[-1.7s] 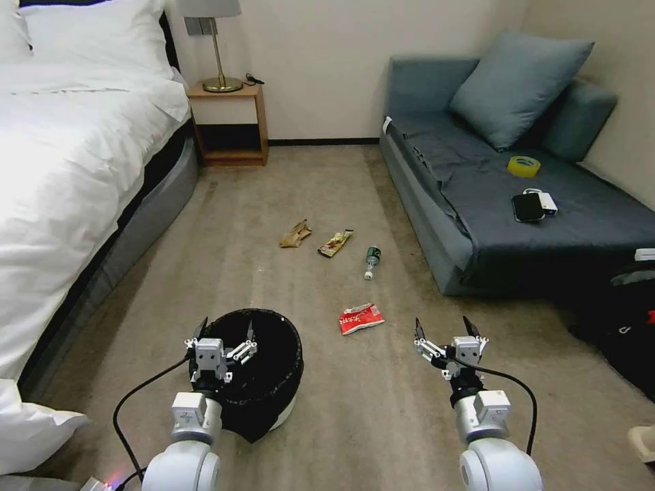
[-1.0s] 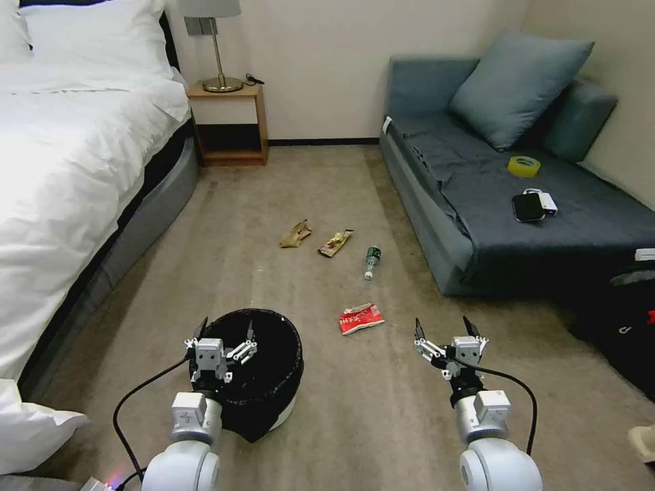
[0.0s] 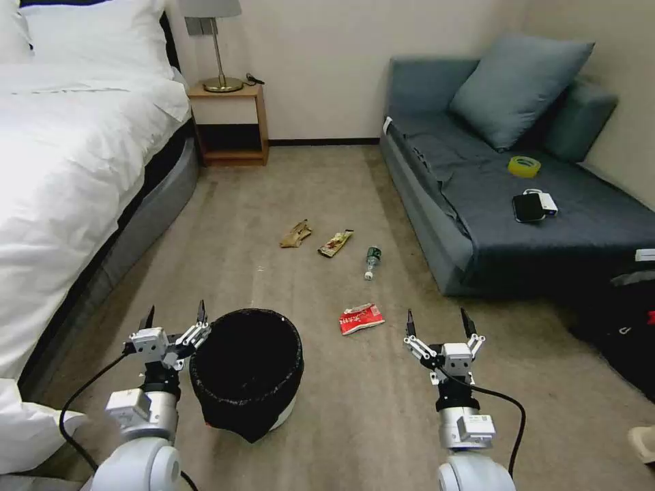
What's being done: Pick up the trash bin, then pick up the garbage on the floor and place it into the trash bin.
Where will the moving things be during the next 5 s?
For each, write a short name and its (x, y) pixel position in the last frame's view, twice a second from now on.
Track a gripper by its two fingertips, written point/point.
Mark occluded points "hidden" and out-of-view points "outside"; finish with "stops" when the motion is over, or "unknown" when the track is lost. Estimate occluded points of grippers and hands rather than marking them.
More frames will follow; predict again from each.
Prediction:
trash bin with black liner: (247, 374) (247, 374) (247, 374) (247, 374) (247, 374) (248, 374) (252, 357) (247, 345) (239, 335) (232, 329) (229, 329)
red and white wrapper: (361, 319) (361, 319) (361, 319) (361, 319) (361, 319) (361, 319) (361, 319) (361, 319) (361, 319) (362, 322) (364, 335)
robot's left gripper: (153, 313)/(204, 305) (161, 343)/(207, 332) (162, 369)/(205, 354) (178, 366)/(213, 353) (195, 361)/(207, 357) (203, 361)/(205, 360) (208, 342)/(210, 342) (181, 323)/(183, 323) (186, 318)/(188, 317) (182, 319)/(184, 318) (180, 317)/(182, 317)

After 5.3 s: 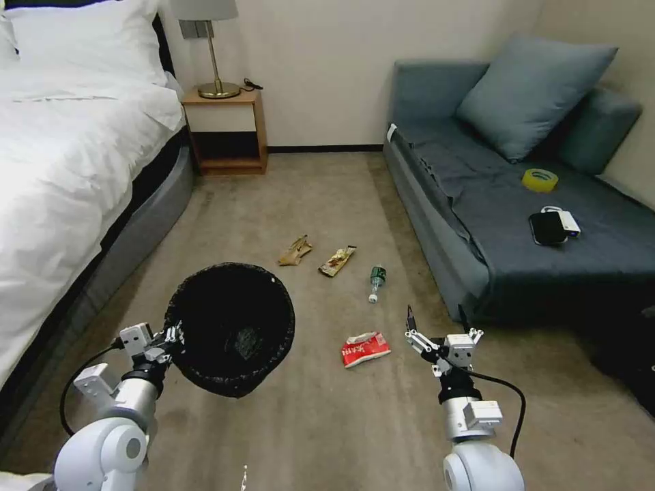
trash bin with black liner: (229, 328) (227, 326) (225, 326) (223, 330) (221, 333) (219, 336) stops
red and white wrapper: (365, 349) (368, 377) (371, 409) stops
clear plastic bottle with green label: (377, 280) (381, 300) (383, 320) stops
yellow snack wrapper: (337, 261) (338, 277) (338, 294) stops
robot's left gripper: (180, 317)/(182, 317) (178, 316)/(179, 315) (176, 316)/(177, 316) (175, 318)/(176, 317) (170, 325)/(172, 324) (163, 327)/(165, 326) (168, 328)/(170, 328) stops
robot's right gripper: (460, 309)/(411, 310) (459, 310)/(410, 311) (446, 313)/(400, 315) (405, 329)/(367, 326) (386, 376)/(353, 356) (387, 395)/(357, 371) (391, 405)/(363, 379) (389, 411)/(361, 386) (391, 411)/(367, 388) (389, 409)/(368, 390) (388, 407)/(371, 392)

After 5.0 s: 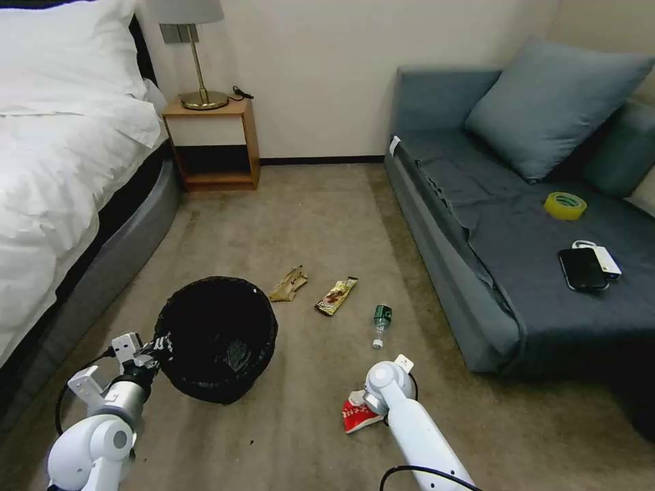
trash bin with black liner: (216, 340) (217, 339) (224, 340) (241, 346) (275, 351) (293, 350) (301, 350) (295, 350) (286, 349) (261, 342) (250, 337)
red and white wrapper: (368, 410) (367, 404) (380, 379) (384, 304) (372, 242) (330, 289) (304, 326) (303, 349) (298, 366) (276, 358) (266, 352)
robot's left gripper: (170, 329)/(171, 329) (170, 330)/(171, 329) (176, 329)/(178, 328) (194, 333)/(195, 332) (235, 332)/(236, 331) (261, 329)/(263, 328) (263, 330)/(265, 330) (259, 333)/(260, 332) (238, 328)/(240, 328) (211, 325)/(213, 325) (202, 321)/(204, 321)
robot's right gripper: (388, 407)/(371, 392) (379, 398)/(376, 396) (390, 373)/(390, 373) (398, 291)/(398, 291) (373, 234)/(373, 234) (318, 280)/(318, 280) (308, 314)/(307, 314) (316, 310)/(297, 322) (361, 270)/(323, 291) (424, 266)/(377, 282) (431, 276)/(383, 288)

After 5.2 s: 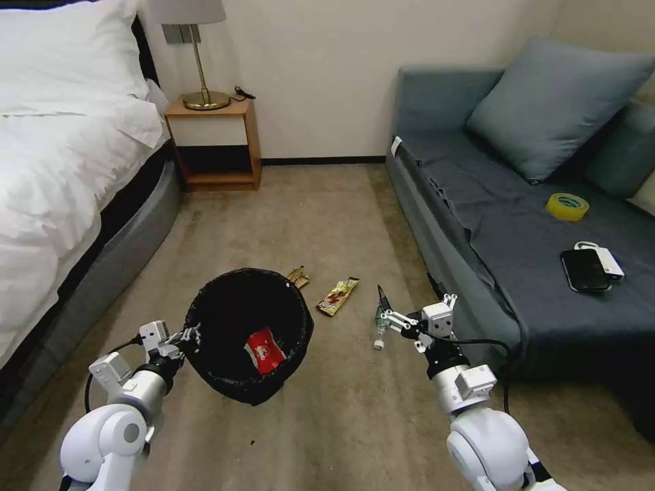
trash bin with black liner: (249, 336) (244, 332) (241, 331) (238, 330) (236, 328) (235, 326) (237, 325) (240, 324) (231, 324) stops
red and white wrapper: (265, 351) (261, 349) (259, 347) (256, 345) (254, 343) (252, 341) (255, 340) (257, 339) (248, 338) stops
clear plastic bottle with green label: (383, 322) (383, 322) (384, 331) (386, 342) (389, 361) (391, 377) (393, 386) (395, 395) stops
yellow snack wrapper: (337, 297) (337, 297) (337, 304) (338, 313) (338, 328) (339, 342) (339, 350) (340, 357) stops
robot's left gripper: (200, 320)/(202, 320) (196, 319)/(197, 318) (193, 318)/(194, 317) (191, 317)/(192, 317) (187, 315)/(189, 314) (186, 313)/(187, 313) (190, 311)/(192, 310) (194, 311)/(195, 310) (181, 311)/(183, 311) stops
robot's right gripper: (429, 277)/(381, 290) (424, 278)/(376, 291) (423, 281)/(375, 293) (422, 282)/(375, 295) (419, 282)/(373, 294) (419, 285)/(373, 297) (425, 304)/(385, 311) (409, 341)/(373, 341) (413, 374)/(378, 372) (420, 385)/(386, 382) (412, 386)/(379, 384)

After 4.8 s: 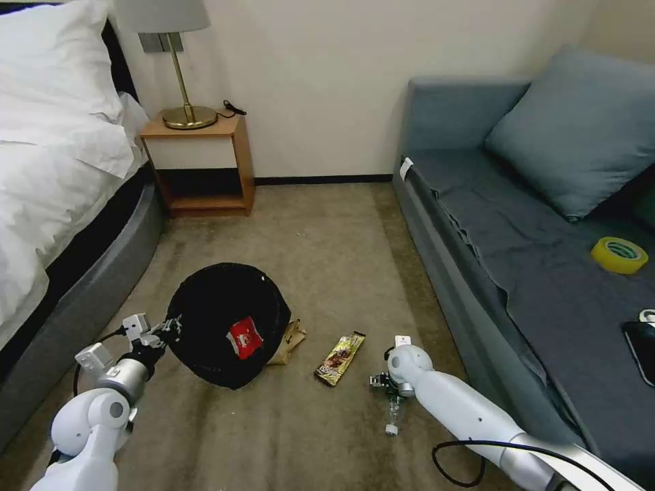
trash bin with black liner: (228, 325) (226, 327) (227, 325) (232, 324) (241, 325) (249, 327) (256, 330) (257, 336) (259, 336) (243, 333) (214, 330)
red and white wrapper: (245, 338) (243, 340) (243, 338) (248, 337) (255, 339) (262, 341) (269, 344) (271, 350) (270, 349) (253, 345) (225, 343)
clear plastic bottle with green label: (395, 397) (399, 397) (405, 396) (400, 374) (350, 319) (300, 265) (260, 231) (258, 282) (265, 329) (253, 350) (224, 354)
robot's left gripper: (183, 312)/(184, 311) (180, 313)/(181, 313) (183, 310)/(184, 310) (186, 307)/(187, 307) (198, 307)/(199, 306) (210, 310)/(211, 309) (213, 310)/(214, 309) (213, 317)/(215, 316) (218, 321)/(220, 321) (190, 315)/(191, 314) (170, 318)/(171, 317)
robot's right gripper: (410, 386)/(376, 384) (414, 387)/(384, 385) (424, 386)/(406, 385) (417, 363)/(408, 362) (394, 306)/(384, 305) (341, 206)/(331, 207) (255, 203)/(243, 206) (250, 261)/(239, 266) (268, 271)/(241, 288) (258, 250)/(215, 269) (330, 261)/(296, 271)

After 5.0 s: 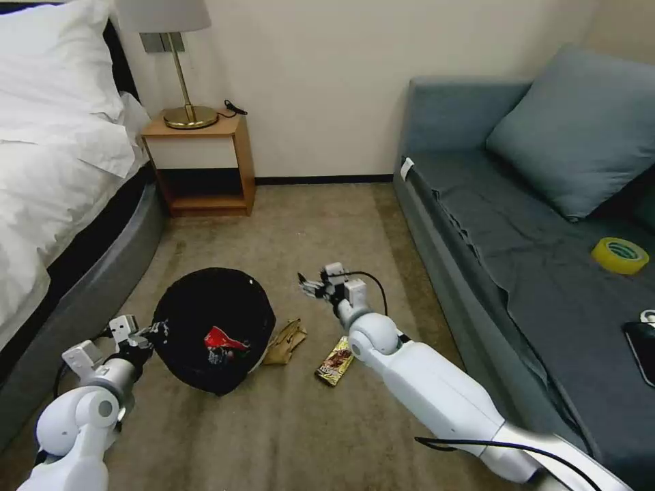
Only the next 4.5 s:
trash bin with black liner: (214, 330) (207, 332) (206, 337) (205, 339) (205, 341) (205, 341) (205, 343) (207, 338) (216, 333) (223, 331)
red and white wrapper: (225, 343) (220, 345) (218, 349) (218, 351) (218, 353) (218, 353) (217, 354) (219, 350) (226, 345) (232, 343)
clear plastic bottle with green label: (224, 354) (217, 356) (215, 360) (215, 363) (215, 364) (215, 364) (215, 365) (217, 361) (224, 356) (230, 353)
yellow snack wrapper: (340, 359) (340, 359) (340, 359) (340, 359) (340, 359) (340, 359) (339, 358) (343, 351) (337, 276) (277, 237)
robot's left gripper: (170, 318)/(171, 317) (162, 318)/(163, 318) (160, 324)/(161, 323) (160, 327)/(162, 326) (161, 328)/(162, 327) (161, 328)/(163, 327) (161, 330)/(162, 329) (163, 325)/(164, 324) (172, 319)/(174, 318) (179, 317)/(181, 316)
robot's right gripper: (330, 261)/(296, 271) (373, 317)/(343, 316) (376, 340)/(348, 329) (373, 347)/(345, 338) (368, 350)/(341, 342) (362, 348)/(340, 343) (354, 348)/(348, 346) (354, 335)/(353, 335) (348, 257)/(348, 256) (289, 186)/(288, 186)

